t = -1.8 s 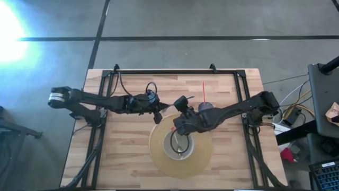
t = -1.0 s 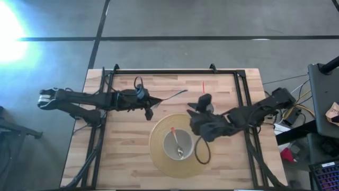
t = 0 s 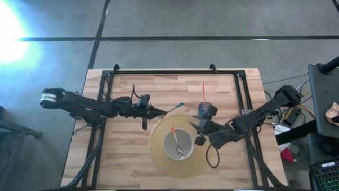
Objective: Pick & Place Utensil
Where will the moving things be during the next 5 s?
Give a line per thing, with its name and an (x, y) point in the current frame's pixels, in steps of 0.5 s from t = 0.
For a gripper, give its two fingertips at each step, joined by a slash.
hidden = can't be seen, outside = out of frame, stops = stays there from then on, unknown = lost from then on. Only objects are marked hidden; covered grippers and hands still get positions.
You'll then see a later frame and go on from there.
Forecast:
fork with blue handle: (172, 110) (177, 117) (179, 121) (181, 122) (182, 123) (184, 121) (197, 119) (205, 123) (201, 129) (194, 135) (190, 139)
robot's left gripper: (164, 112)/(164, 112) (170, 120)/(170, 120) (175, 123)/(175, 123) (174, 123)/(174, 123) (174, 122)/(174, 123) (175, 120)/(174, 126) (174, 117)/(174, 123) (170, 113)/(169, 121) stops
robot's right gripper: (190, 122)/(193, 116) (184, 122)/(186, 116) (184, 121)/(186, 115) (185, 119)/(185, 118) (185, 120)/(185, 120) (186, 119)/(186, 119) (199, 117)/(199, 117) (210, 118)/(210, 118) (207, 123)/(207, 123) (199, 128)/(199, 128) (194, 133)/(194, 133)

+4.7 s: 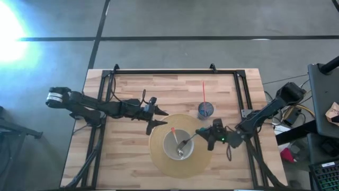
fork with blue handle: (191, 138) (189, 140) (188, 142) (187, 142) (187, 143) (187, 143) (186, 143) stops
robot's left gripper: (168, 115)/(168, 123) (168, 115)/(168, 123) (168, 115)/(168, 122) (168, 115)/(168, 122) (169, 115)/(168, 122) (169, 115)/(168, 122) (168, 115)/(168, 122) (168, 115)/(167, 122) (157, 109)/(156, 117) (148, 110)/(147, 115) (140, 109)/(140, 110)
robot's right gripper: (196, 131)/(196, 131) (192, 134)/(192, 134) (192, 135)/(192, 135) (192, 135)/(192, 135) (192, 136)/(193, 135) (192, 137)/(193, 134) (192, 137)/(195, 132) (196, 134)/(198, 129) (198, 127)/(200, 121) (199, 108)/(201, 101) (205, 96)/(206, 93)

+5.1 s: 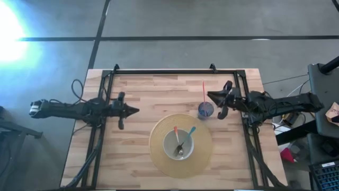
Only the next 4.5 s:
robot's right gripper: (207, 94)/(207, 93) (211, 97)/(211, 97) (210, 101)/(210, 101) (215, 100)/(215, 100) (213, 110)/(213, 110) (212, 113)/(212, 113) stops

